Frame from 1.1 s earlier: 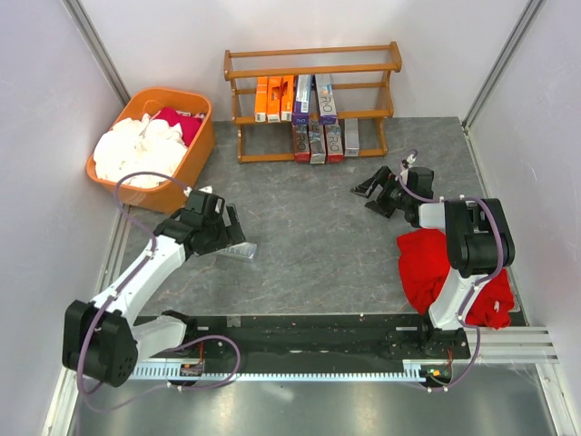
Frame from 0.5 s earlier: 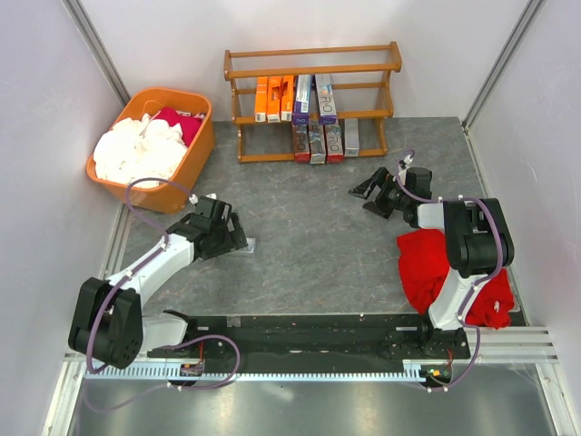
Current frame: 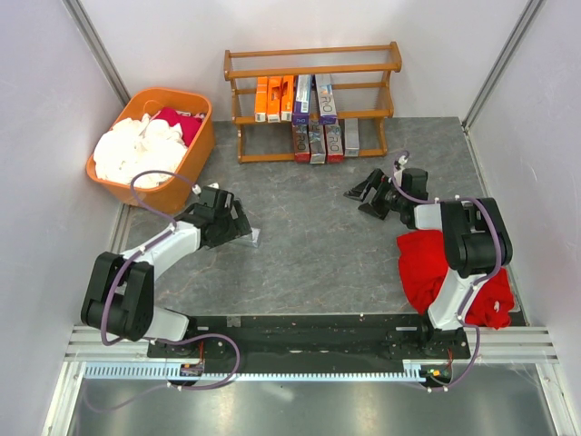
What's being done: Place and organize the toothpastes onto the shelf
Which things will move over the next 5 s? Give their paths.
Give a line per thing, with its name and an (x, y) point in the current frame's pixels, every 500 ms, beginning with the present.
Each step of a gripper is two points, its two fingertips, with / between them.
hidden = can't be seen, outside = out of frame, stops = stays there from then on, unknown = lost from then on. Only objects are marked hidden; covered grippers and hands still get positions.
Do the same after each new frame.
silver toothpaste box: (237, 234) (240, 232) (242, 231) (248, 230) (253, 212) (261, 208) (286, 202) (339, 176) (370, 164) (370, 142) (369, 138)
robot's left gripper: (223, 241)/(249, 230) (222, 236)/(246, 223) (230, 224)/(248, 215) (243, 223)/(255, 217) (250, 206)/(260, 200) (252, 208)/(262, 201) (246, 203)/(264, 191) (246, 204)/(264, 192) (246, 206)/(265, 193) (247, 208)/(266, 196) (249, 212)/(268, 199)
robot's right gripper: (346, 195)/(359, 208) (337, 198)/(351, 209) (323, 206)/(339, 214) (292, 237)/(311, 239) (265, 232)/(283, 232) (259, 235)/(267, 235) (272, 231)/(279, 232) (334, 199)/(341, 203) (364, 182)/(370, 188) (366, 158)/(371, 164) (361, 151)/(365, 157)

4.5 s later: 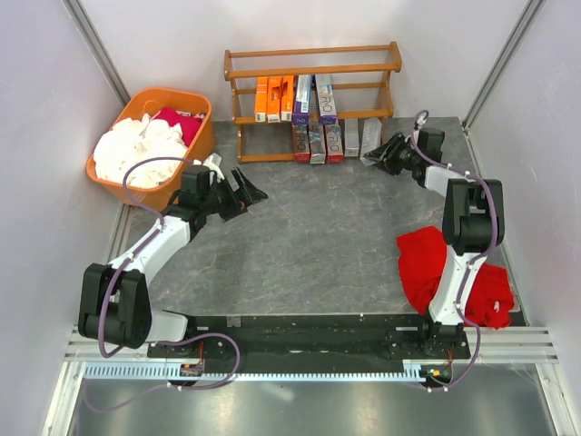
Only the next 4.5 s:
robot's right gripper: (367, 157)/(372, 163) (361, 151)/(365, 158) (358, 152)/(362, 158) (357, 156)/(362, 162) (358, 157)/(364, 165) (366, 161)/(372, 167) (365, 150)/(370, 156) (359, 151)/(363, 157) (360, 151)/(373, 166) (363, 168)/(380, 182)

